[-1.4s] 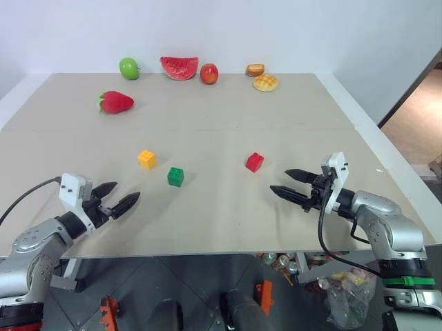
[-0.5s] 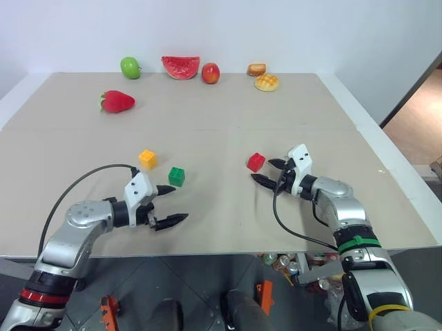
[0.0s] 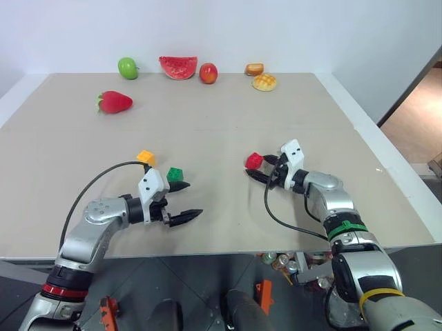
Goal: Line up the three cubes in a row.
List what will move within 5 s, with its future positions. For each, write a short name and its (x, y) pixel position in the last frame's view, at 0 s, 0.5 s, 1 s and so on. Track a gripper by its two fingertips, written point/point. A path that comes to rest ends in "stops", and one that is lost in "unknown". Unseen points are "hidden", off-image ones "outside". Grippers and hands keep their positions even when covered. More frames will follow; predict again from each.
red cube: (254, 162) (252, 175) (250, 188) (249, 198) stops
green cube: (175, 177) (175, 177) (175, 177) (175, 177) (175, 177) (175, 177) (175, 177) (176, 175) (189, 187) (194, 192) (209, 194)
left gripper: (191, 185)/(203, 210) (186, 188)/(196, 214) (181, 190)/(189, 217) (178, 192)/(184, 220) (166, 198)/(176, 222) (157, 190)/(174, 208) (161, 178)/(181, 190) (167, 171)/(186, 180) (192, 177)/(200, 188) (214, 179)/(218, 191) (207, 171)/(210, 182)
right gripper: (262, 157)/(245, 170) (258, 169)/(245, 182) (254, 180)/(246, 195) (251, 188)/(246, 205) (257, 185)/(257, 206) (255, 155)/(253, 179) (252, 153)/(248, 176) (252, 154)/(248, 178) (253, 154)/(248, 178) (275, 165)/(269, 188) (280, 169)/(274, 192)

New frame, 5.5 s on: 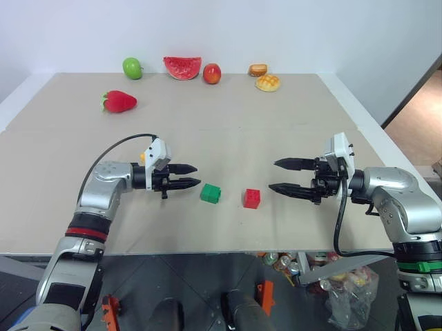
green cube: (209, 194) (209, 194) (209, 194) (209, 194) (209, 194) (209, 194) (207, 193) (202, 193) stops
left gripper: (198, 170)/(201, 181) (200, 173)/(204, 185) (201, 176)/(204, 187) (189, 184)/(192, 196) (186, 179)/(189, 190) (200, 175)/(202, 187) (201, 178)/(204, 190) (194, 182)/(196, 193) (186, 185)/(189, 197) (190, 186)/(192, 198) (191, 181)/(195, 202)

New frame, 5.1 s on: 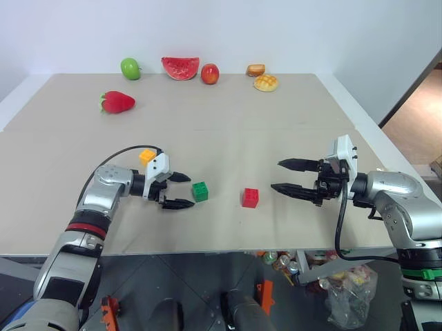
green cube: (200, 192) (200, 191) (207, 191) (215, 192) (219, 192) (217, 194) stops
left gripper: (191, 180)/(195, 203) (199, 177)/(205, 200) (206, 179)/(212, 199) (213, 181)/(218, 198) (217, 184)/(221, 199) (215, 187)/(219, 206) (205, 186)/(211, 213) (162, 186)/(170, 210) (133, 183)/(155, 195) (128, 162)/(152, 172) (138, 157)/(159, 166)
right gripper: (278, 163)/(271, 185) (278, 163)/(271, 185) (285, 168)/(278, 191) (291, 173)/(285, 196) (294, 175)/(288, 198) (289, 173)/(282, 196) (285, 171)/(278, 193) (285, 161)/(277, 185) (262, 163)/(257, 188) (260, 162)/(255, 186) (258, 145)/(249, 167)

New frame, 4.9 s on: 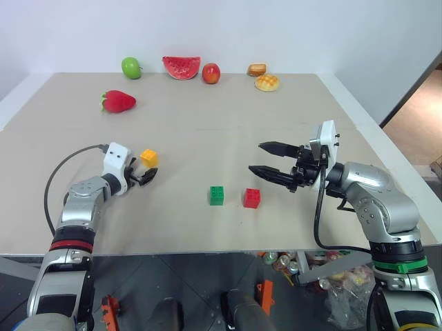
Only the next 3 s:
yellow cube: (147, 159) (154, 157) (175, 185) (186, 190) (186, 192) (181, 194) (180, 197)
left gripper: (136, 158)/(157, 168) (148, 152)/(165, 159) (175, 177)/(184, 190) (188, 182)/(193, 197) (188, 184)/(193, 200) (183, 186)/(189, 201) (182, 183)/(184, 205)
right gripper: (258, 145)/(249, 167) (259, 147)/(249, 168) (265, 163)/(258, 186) (276, 166)/(270, 190) stops

